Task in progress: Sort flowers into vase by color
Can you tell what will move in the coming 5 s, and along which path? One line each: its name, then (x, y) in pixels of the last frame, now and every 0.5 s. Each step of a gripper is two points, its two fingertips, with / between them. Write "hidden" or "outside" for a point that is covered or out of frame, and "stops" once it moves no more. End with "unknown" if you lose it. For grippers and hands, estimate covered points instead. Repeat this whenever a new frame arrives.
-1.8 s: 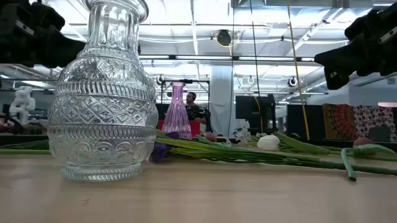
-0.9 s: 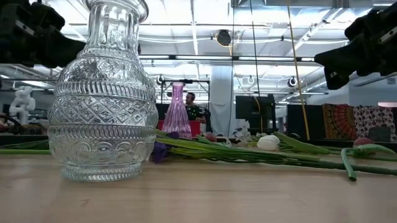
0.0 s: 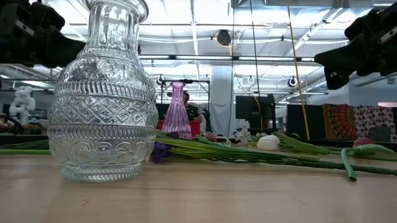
purple flower bunch: (245, 154) (245, 154) (245, 154) (245, 154) (245, 154) (243, 155) (242, 155) (249, 126) (266, 54) hidden hidden
pink tulip with green leaves: (361, 152) (361, 152) (361, 152) (361, 152) (361, 152) (361, 152) (360, 152) (361, 150) (366, 147) (349, 148) (339, 149)
robot's right gripper: (315, 60)/(315, 60) (307, 53)/(307, 53) (259, 47)/(259, 47) (231, 79)/(231, 79) (237, 96)/(241, 101) (237, 134)/(243, 136) (236, 164)/(241, 161) (249, 151)/(249, 150) (241, 21)/(241, 22) outside outside

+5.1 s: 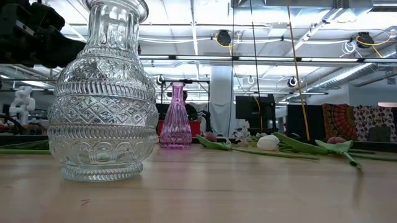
purple flower bunch: hidden (125, 7) (110, 34) (116, 47) (111, 49) stops
large clear glass vase: (104, 99) (104, 99) (103, 99) (96, 100) stops
robot's left gripper: (97, 53)/(96, 52) (97, 53)/(96, 52) (97, 53)/(96, 52) (97, 53)/(96, 52) (97, 52)/(96, 52) (97, 53)/(96, 52) (97, 53)/(96, 52) (97, 53)/(96, 52) (97, 52)/(96, 51) (99, 32)/(98, 31) (124, 44)/(124, 44)
robot's right gripper: outside outside outside outside outside outside (343, 35)/(344, 39) (339, 39)/(342, 46) (322, 35)/(331, 43) (317, 60)/(323, 62) (314, 118)/(316, 120)

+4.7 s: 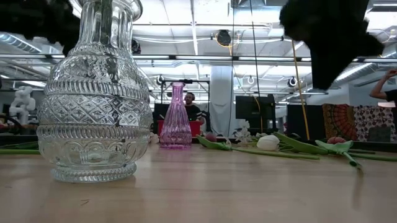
purple flower bunch: (110, 50) (110, 50) (110, 50) (110, 50) (110, 50) (110, 50) (110, 50) (110, 50) (110, 50) (110, 47) (109, 41)
pale pink blossom bunch: (124, 140) (124, 140) (124, 140) (124, 140) (124, 140) (124, 140) (124, 140) (127, 135) (133, 101) (146, 48) (167, 16)
robot's left gripper: (106, 33)/(106, 32) (135, 48)/(135, 48) (152, 71)/(157, 67) (148, 89)/(155, 87) (145, 95)/(156, 94) (116, 107)/(129, 107) (104, 134)/(117, 135) (107, 144)/(115, 144) (130, 112)/(131, 112) (153, 34)/(154, 33) (176, 9)/(176, 8)
robot's right gripper: (318, 92)/(322, 93) (320, 115)/(321, 116) (320, 111)/(321, 113) (316, 109)/(317, 111) (312, 108)/(315, 110) (303, 104)/(305, 106) (300, 102)/(303, 105) (301, 102)/(303, 105) (299, 102)/(302, 105) stops

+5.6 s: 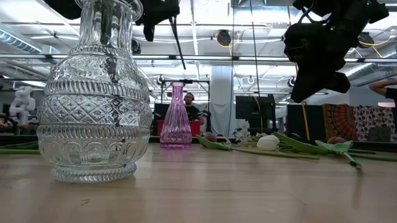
pale pink blossom bunch: (173, 14) (172, 20) (172, 18) (171, 18) (171, 26) (178, 37) (186, 53) (181, 54) stops
robot's left gripper: (178, 10)/(178, 10) (177, 19)/(177, 19) (181, 30)/(181, 28) (175, 19)/(175, 18) (175, 31)/(175, 31) (185, 46)/(185, 45) (187, 54)/(187, 46) (166, 52)/(166, 46) (132, 68)/(133, 63) (120, 80)/(122, 77) (103, 105)/(107, 103)
robot's right gripper: (294, 100)/(296, 102) (293, 100)/(295, 102) (293, 100)/(295, 102) (293, 100)/(295, 102) (293, 100)/(295, 102) (292, 100)/(294, 102) (291, 99)/(293, 101) (284, 95)/(286, 97) (257, 81)/(259, 83) (281, 113)/(283, 114) (289, 137)/(297, 136)

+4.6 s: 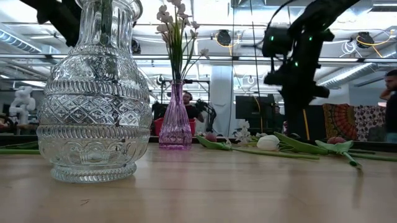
small pink glass vase: (176, 119) (176, 119) (176, 119) (176, 119) (176, 119) (176, 119) (176, 119) (176, 119) (176, 119) (172, 119) (149, 119)
pale pink blossom bunch: (179, 53) (179, 53) (179, 53) (179, 53) (179, 53) (179, 53) (179, 53) (179, 53) (179, 53) (170, 54) (148, 57)
whitish blossom bunch: (279, 140) (279, 140) (279, 130) (277, 82) (275, 33) (269, 15) (238, 15) (215, 15) (205, 19) (204, 24) (181, 22)
robot's left gripper: (117, 85)/(120, 82) (104, 105)/(108, 103) (104, 105)/(108, 103) (106, 104)/(110, 101) (112, 100)/(116, 97) stops
robot's right gripper: (289, 122)/(292, 122) (289, 140)/(297, 138) (292, 158)/(296, 157) (267, 89)/(268, 89) (271, 13)/(271, 13) (270, 14)/(270, 14) (240, 6)/(240, 6) (210, 0)/(210, 0) (205, 15)/(205, 15) (198, 33)/(198, 33) (175, 30)/(175, 30)

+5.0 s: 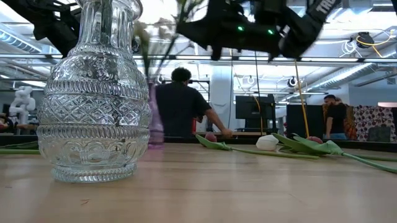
small pink glass vase: (149, 119) (131, 119) (133, 119) (136, 119) (129, 119) (130, 119) (132, 119) (136, 119) (138, 119) stops
pale pink blossom bunch: (148, 57) (133, 55) (133, 55) (136, 55) (128, 55) (129, 55) (132, 55) (135, 54) (136, 53) (138, 53) (140, 53)
whitish blossom bunch: (181, 22) (158, 20) (154, 20) (153, 22) (145, 23) (143, 23) (144, 21) (147, 19) (149, 17) stops
robot's left gripper: (114, 99)/(118, 95) (114, 99)/(118, 95) (114, 99)/(118, 95) (114, 99)/(118, 95) (114, 99)/(118, 95) (114, 99)/(118, 95) (114, 99)/(118, 95) (114, 99)/(118, 95) (115, 97)/(118, 93) (116, 69)/(115, 63) (132, 41)/(131, 35)
robot's right gripper: (175, 30)/(175, 30) (158, 18)/(158, 18) (155, 18)/(155, 19) (152, 24)/(152, 24) (143, 24)/(143, 24) (143, 16)/(143, 16) (142, 25)/(142, 25) (149, 14)/(149, 14) (151, 10)/(151, 10) (152, 12)/(152, 12) (154, 13)/(154, 14)

